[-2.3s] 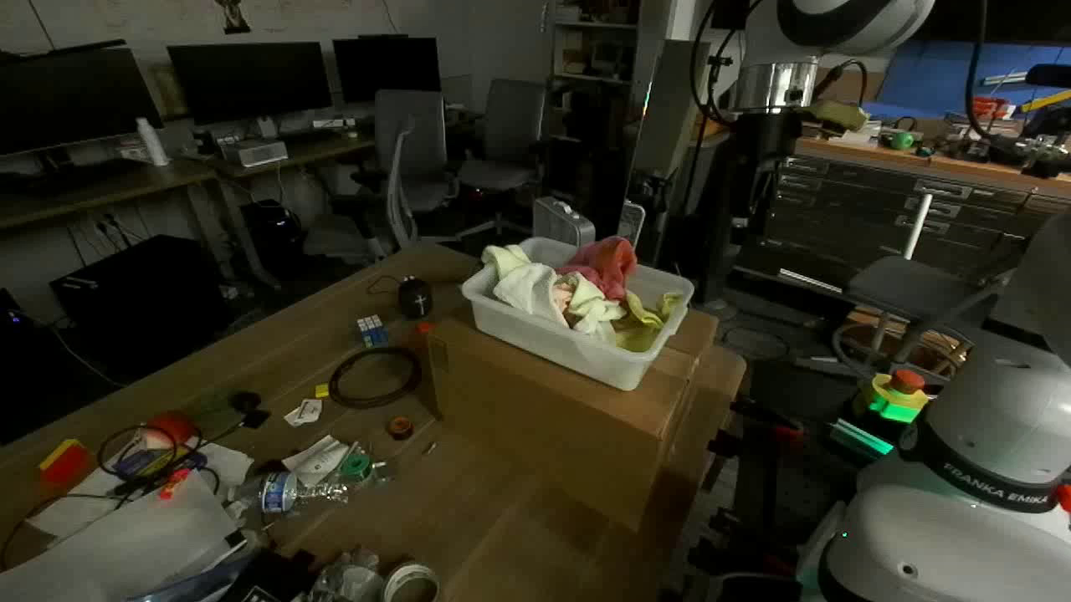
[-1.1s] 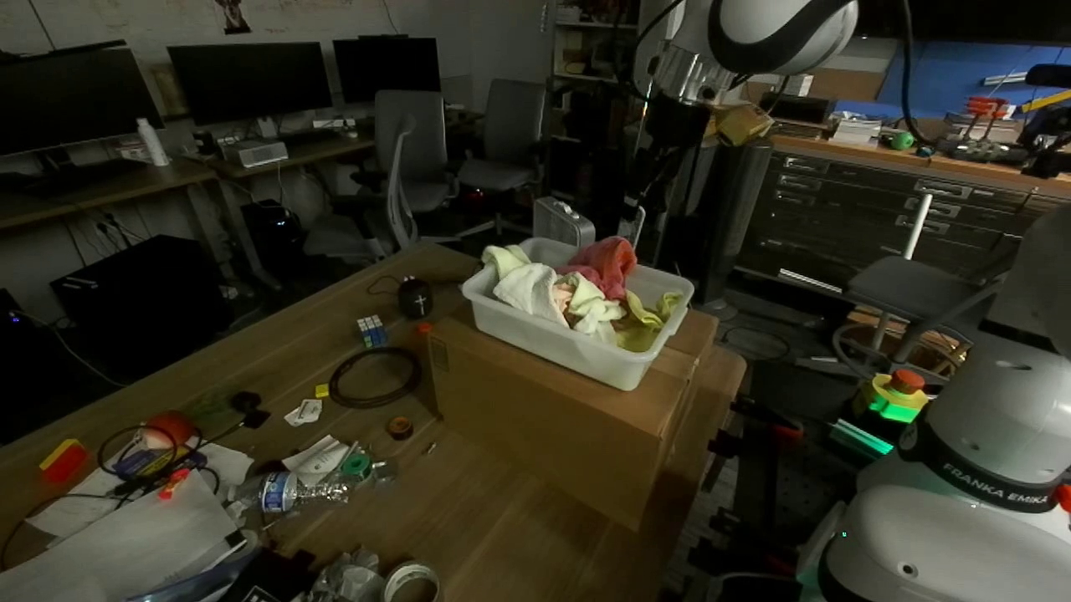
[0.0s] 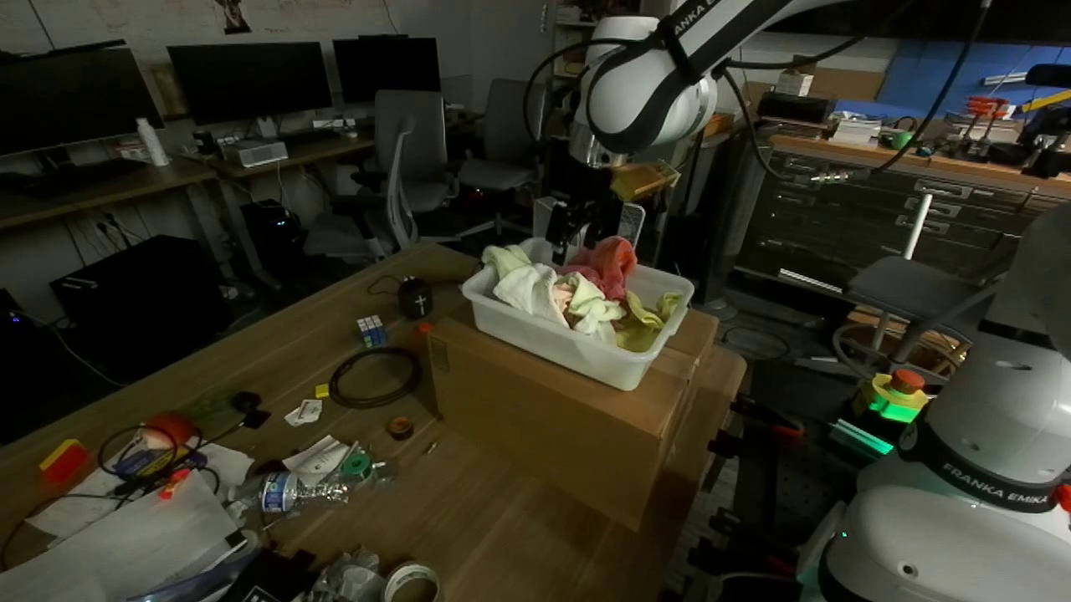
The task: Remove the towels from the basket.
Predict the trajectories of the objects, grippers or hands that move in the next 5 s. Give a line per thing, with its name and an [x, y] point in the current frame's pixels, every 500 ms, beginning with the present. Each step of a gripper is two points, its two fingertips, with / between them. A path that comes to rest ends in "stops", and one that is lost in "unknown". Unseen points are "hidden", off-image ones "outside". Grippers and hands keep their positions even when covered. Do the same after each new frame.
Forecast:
pale green towel: [520, 278] [520, 278] [520, 278] [520, 278] [520, 278] [520, 279] [522, 279] [523, 271] [529, 244] [534, 187] [515, 134]
peach cloth: [559, 299] [559, 299] [559, 299] [559, 299] [559, 299] [559, 304] [561, 307] [560, 292] [552, 266] [536, 226] [510, 184]
white towel: [581, 309] [581, 309] [581, 309] [581, 309] [581, 309] [581, 311] [582, 313] [583, 305] [584, 283] [571, 250] [544, 219]
pink and orange towel: [602, 269] [602, 269] [602, 269] [602, 269] [602, 269] [604, 271] [605, 273] [607, 273] [609, 259] [604, 229] [594, 196]
gripper: [587, 247]/[559, 262] [592, 264]/[562, 279] [594, 265]/[563, 279] [600, 272]/[568, 285] [596, 285]/[560, 289] [597, 297]/[560, 301] [585, 307]/[569, 308] [579, 280]/[573, 280] [590, 228]/[583, 228] [586, 172]/[579, 169] [568, 103]/[561, 97]

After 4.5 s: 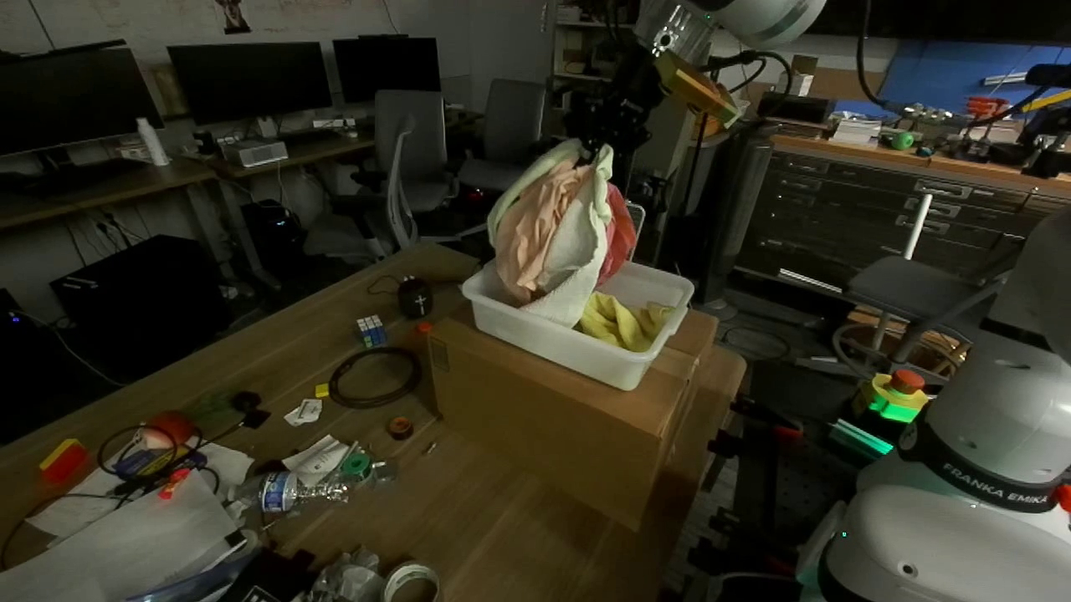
pale green towel: [535, 191] [517, 137] [490, 159] [458, 211] [443, 300] [440, 390] [441, 484] [442, 508] stops
peach cloth: [537, 229] [512, 187] [487, 219] [464, 278] [467, 375] [457, 465] [438, 551] [433, 574] stops
white towel: [572, 252] [546, 221] [543, 256] [545, 338] [554, 417] [548, 485] [533, 555] [529, 574] stops
pink and orange towel: [604, 231] [595, 198] [588, 223] [576, 271] [559, 344] [542, 411] [525, 477] [520, 495] stops
gripper: [587, 176]/[580, 174] [570, 108]/[562, 102] [550, 67]/[542, 58] [536, 172]/[526, 166] [527, 274]/[517, 273] [517, 286]/[495, 292] [565, 243]/[524, 260] [610, 242]/[571, 257] [613, 262]/[579, 277] [609, 286]/[579, 302] [604, 301]/[576, 318]

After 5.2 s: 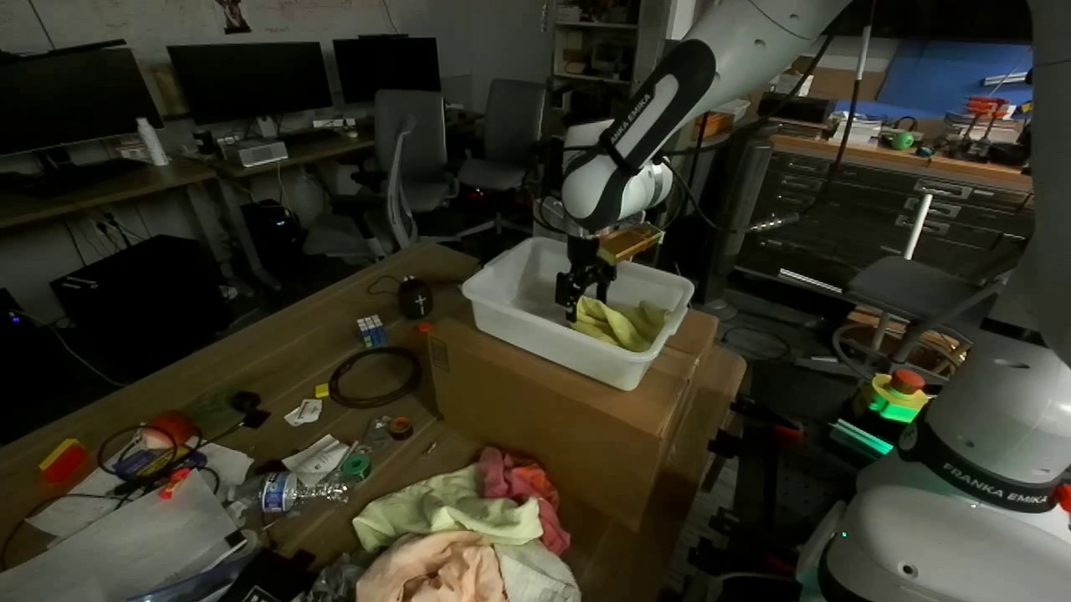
yellow towel: [621, 324] [621, 324] [619, 322] [600, 304] [563, 255] [545, 223] [529, 282] [481, 313] [483, 471] [485, 497] [485, 497]
gripper: [600, 302]/[572, 320] [590, 308]/[573, 319] [581, 307]/[579, 308] [576, 271]/[574, 272] [560, 198]/[557, 198] [545, 157]/[541, 157] [545, 239]/[541, 240] [468, 243]/[463, 244] [491, 244]/[465, 254] [612, 247]/[574, 276] [683, 216]/[652, 242]

